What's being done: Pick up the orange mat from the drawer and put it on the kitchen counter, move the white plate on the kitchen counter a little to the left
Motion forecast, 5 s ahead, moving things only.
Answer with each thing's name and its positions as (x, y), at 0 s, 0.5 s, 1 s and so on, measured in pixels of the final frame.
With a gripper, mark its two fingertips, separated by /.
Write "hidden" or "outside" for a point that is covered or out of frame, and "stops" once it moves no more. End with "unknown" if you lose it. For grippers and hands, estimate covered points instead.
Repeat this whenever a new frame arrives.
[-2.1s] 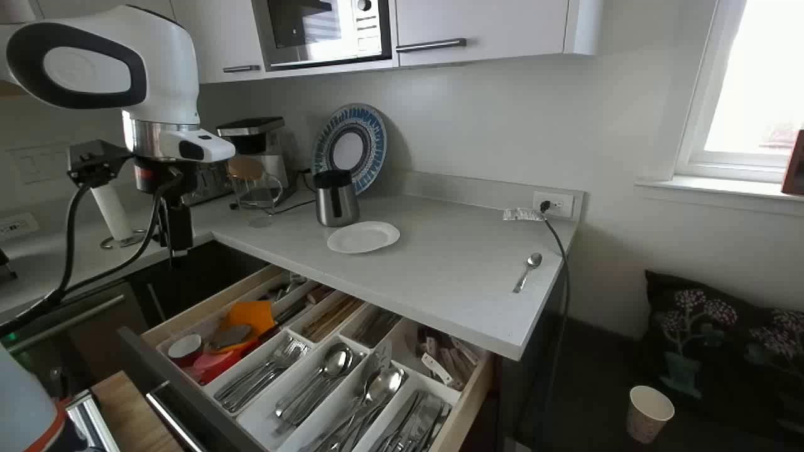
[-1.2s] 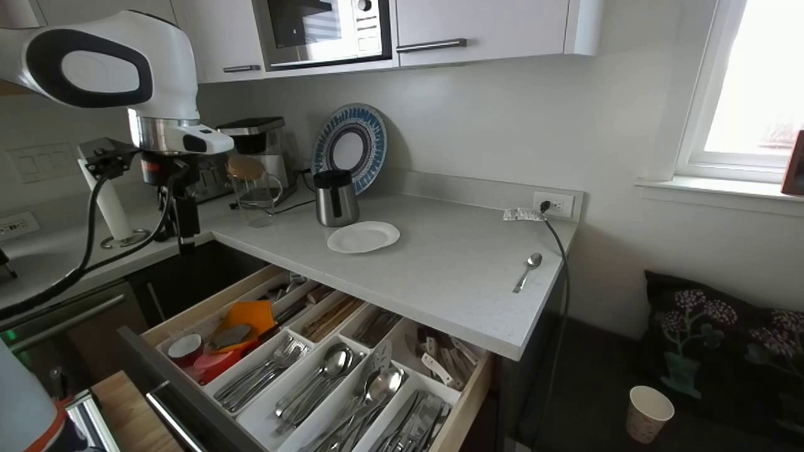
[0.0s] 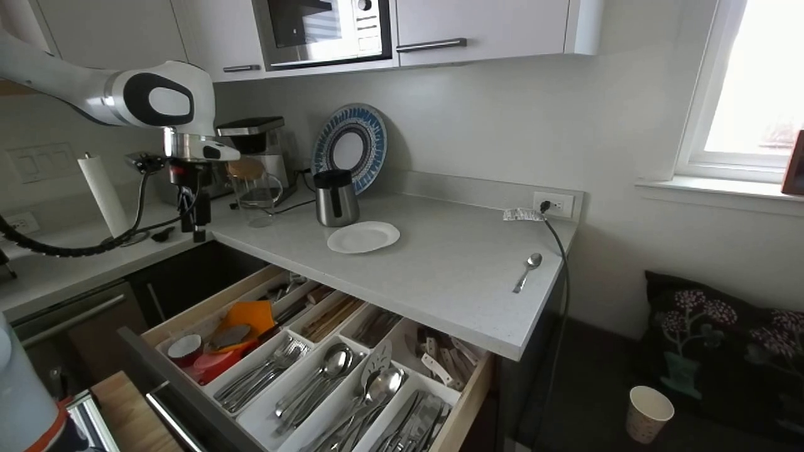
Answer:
gripper: (202, 242)/(190, 233) (194, 248)/(183, 240) (206, 276)/(204, 264) (216, 302)/(223, 291) (218, 304)/(226, 293) (227, 306)/(232, 294) (240, 306)/(244, 296) (245, 309)/(248, 300) (248, 310)/(249, 305) (249, 307)/(250, 306) (243, 300)/(243, 299)

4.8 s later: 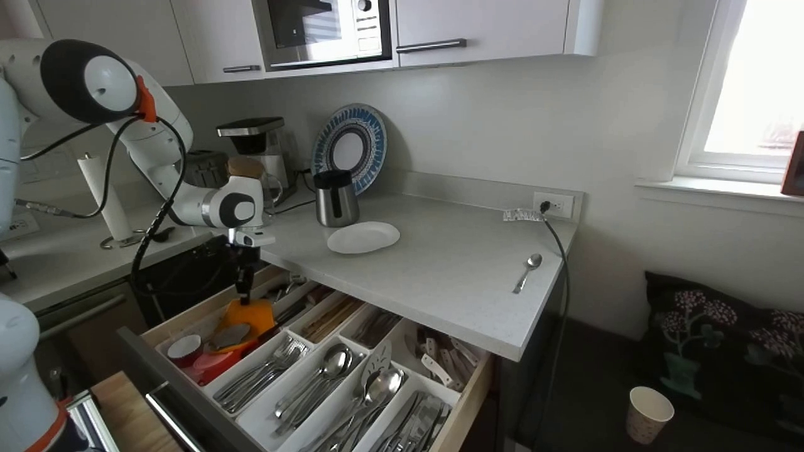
orange hexagonal mat: (245, 324) (240, 320) (235, 314) (239, 311) (244, 303) (248, 293) (251, 285) (249, 275) (285, 270) (341, 274) (344, 272)
gripper: (247, 303)/(247, 303) (234, 295)/(235, 294) (228, 287)/(229, 286) (230, 285)/(232, 284) (237, 277)/(238, 276) (240, 266)/(241, 265) (240, 263)/(241, 261) (235, 253)/(236, 252) (272, 243)/(273, 243) (327, 248)/(328, 248) (331, 246)/(332, 246)

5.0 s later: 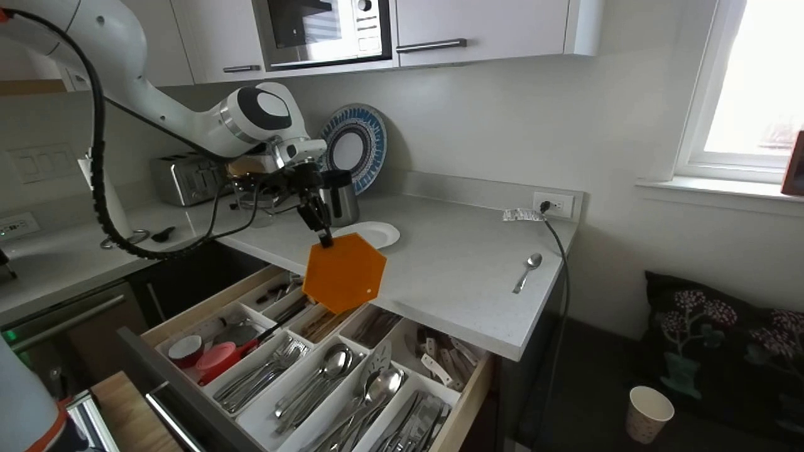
orange hexagonal mat: (344, 272) (375, 268) (407, 264) (407, 260) (402, 257) (400, 260) stops
gripper: (331, 246)/(332, 246) (372, 238)/(373, 238) (397, 237)/(398, 237) (402, 242)/(403, 242) (389, 240)/(390, 240) (388, 236)/(394, 233) (387, 229)/(403, 223) (374, 212)/(384, 207) (352, 221)/(358, 221) (351, 213)/(352, 216) (329, 205)/(324, 213)

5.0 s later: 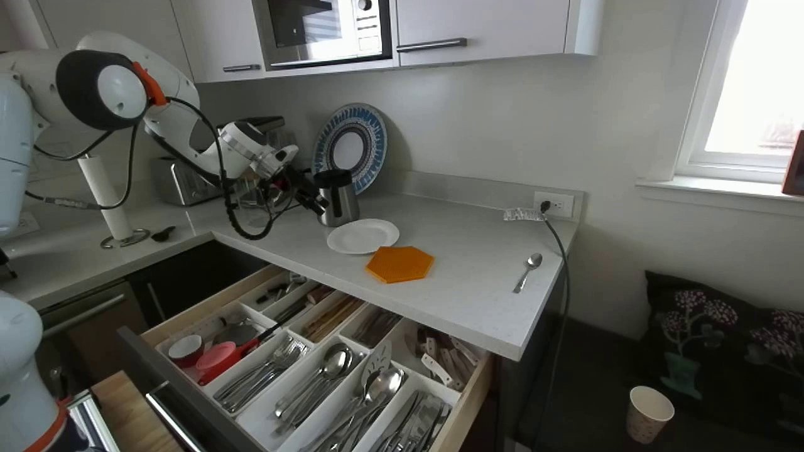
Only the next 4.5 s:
gripper: (329, 205)/(324, 213) (326, 211)/(319, 222) (331, 222)/(323, 234) (336, 225)/(330, 234) (344, 232)/(342, 234) (338, 227)/(338, 227) (333, 222)/(332, 223) (339, 216)/(331, 225) (330, 211)/(315, 223) (319, 206)/(302, 214)

